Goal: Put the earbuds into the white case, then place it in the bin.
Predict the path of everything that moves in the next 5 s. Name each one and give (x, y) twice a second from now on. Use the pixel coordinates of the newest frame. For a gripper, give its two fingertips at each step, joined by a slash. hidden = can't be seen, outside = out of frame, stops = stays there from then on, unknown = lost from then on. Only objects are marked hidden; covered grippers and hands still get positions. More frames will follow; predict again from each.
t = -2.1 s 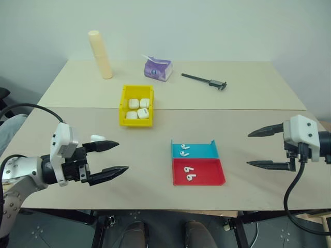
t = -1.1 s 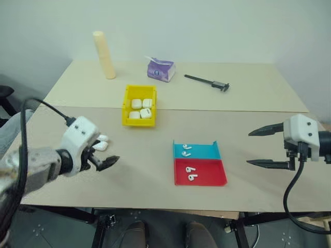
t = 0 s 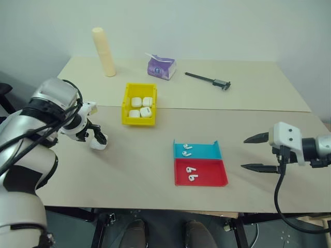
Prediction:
white earbud charging case: (98, 143) (98, 143) (98, 142) (97, 135) (109, 114) (144, 134) (146, 157) (144, 161) (144, 164) stops
left gripper: (95, 132)/(107, 144) (95, 134)/(107, 146) (95, 136)/(108, 148) (95, 131)/(105, 142) (106, 113)/(119, 125) (141, 131)/(156, 145) (144, 148)/(158, 166) (143, 152)/(155, 170) (142, 154)/(153, 171) stops
right gripper: (244, 142)/(241, 166) (245, 145)/(241, 169) (245, 145)/(241, 168) (246, 144)/(242, 168) (244, 142)/(242, 168) (222, 147)/(229, 174) (196, 158)/(205, 179) (192, 163)/(198, 180) (188, 168)/(193, 181) (188, 172)/(192, 181) (188, 174)/(191, 180)

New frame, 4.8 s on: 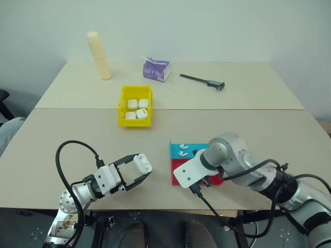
white earbud charging case: (143, 164) (144, 164) (155, 150) (173, 139) (176, 141) (176, 142) (177, 142) (164, 154) (147, 170) (141, 176) (145, 175)
white earbud: hidden hidden (202, 152) (205, 104) (189, 116) (180, 127) (179, 132) (165, 146) (148, 163) (142, 170) (146, 169)
left gripper: (140, 155)/(152, 172) (141, 155)/(153, 172) (152, 141)/(165, 160) (170, 131)/(185, 154) (173, 132)/(188, 157) (173, 132)/(188, 159) (173, 132)/(188, 158) (160, 145)/(173, 168) (144, 160)/(155, 181) (139, 167)/(148, 185) (142, 166)/(152, 184)
right gripper: (188, 173)/(191, 181) (189, 175)/(190, 179) (197, 153)/(198, 161) (200, 100)/(200, 111) (184, 111)/(185, 122) (176, 122)/(177, 133) (175, 124)/(176, 137) (178, 128)/(180, 140) (181, 134)/(185, 143) (181, 139)/(185, 146) (180, 142)/(184, 149)

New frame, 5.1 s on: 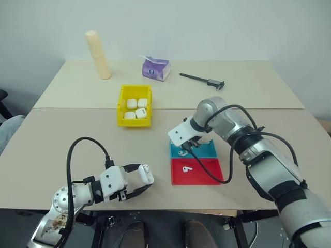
white earbud charging case: (146, 175) (147, 175) (147, 175) (147, 175) (147, 174) (156, 148) (166, 142) (175, 136) (181, 133) (182, 132) (184, 131)
white earbud: (146, 168) (147, 168) (147, 168) (147, 168) (148, 168) (157, 141) (166, 135) (176, 130) (183, 125) stops
white earbud: hidden hidden hidden hidden hidden (193, 121) (192, 124) (190, 126) (187, 131) (187, 132) (189, 136)
left gripper: (143, 165)/(153, 184) (144, 165)/(154, 184) (144, 165)/(154, 184) (144, 165)/(154, 184) (145, 165)/(154, 183) (153, 139)/(165, 159) (162, 134)/(175, 155) (172, 129)/(186, 151) (178, 126)/(193, 148) (179, 125)/(194, 148) (180, 125)/(194, 147)
right gripper: (180, 143)/(184, 150) (180, 143)/(184, 150) (181, 144)/(184, 150) (181, 145)/(183, 149) (181, 145)/(183, 150) (193, 117)/(192, 125) (191, 120)/(189, 128) (190, 123)/(186, 132) (187, 127)/(182, 137) (189, 125)/(185, 136) (203, 114)/(200, 132)

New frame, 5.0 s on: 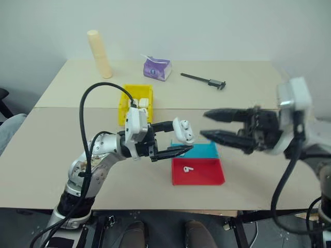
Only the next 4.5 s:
white earbud charging case: (184, 131) (205, 131) (200, 131) (202, 130) (206, 132) (201, 134) (198, 130) (174, 108) (140, 87) (138, 102)
white earbud: (185, 125) (207, 125) hidden hidden hidden hidden hidden hidden hidden hidden
white earbud: (189, 136) (210, 135) (205, 135) (207, 134) (209, 138) hidden hidden hidden hidden hidden
left gripper: (180, 125)/(194, 147) (202, 123)/(214, 146) (197, 125)/(209, 146) (200, 122)/(212, 144) (203, 125)/(213, 147) (198, 128)/(206, 149) (194, 123)/(203, 144) (169, 103)/(184, 119) (134, 86)/(148, 89) (130, 91)/(148, 92)
right gripper: (203, 114)/(200, 132) (188, 114)/(188, 116) (192, 123)/(192, 126) (193, 120)/(193, 122) (188, 127)/(188, 129) (197, 127)/(197, 129) (203, 122)/(203, 124) (212, 105)/(212, 107) (212, 113)/(211, 115) (212, 118)/(212, 119)

